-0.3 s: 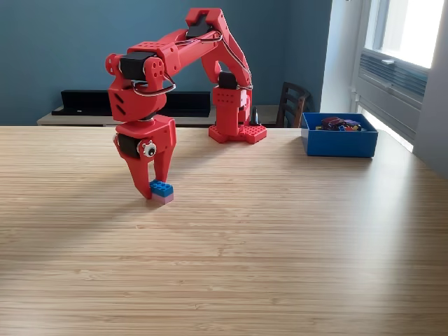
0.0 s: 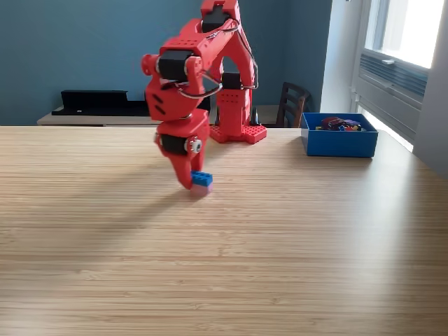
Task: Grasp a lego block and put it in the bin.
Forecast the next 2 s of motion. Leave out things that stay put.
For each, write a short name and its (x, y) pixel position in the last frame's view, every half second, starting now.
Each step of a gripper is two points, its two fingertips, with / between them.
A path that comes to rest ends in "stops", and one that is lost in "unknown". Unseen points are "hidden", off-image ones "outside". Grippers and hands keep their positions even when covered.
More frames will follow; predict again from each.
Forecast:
blue and pink lego block: (201, 183) (312, 116) (334, 101) hidden hidden
gripper: (198, 183)/(194, 187) (304, 123)/(308, 124) (329, 110)/(335, 110) (326, 117)/(339, 117) (329, 117)/(341, 118)

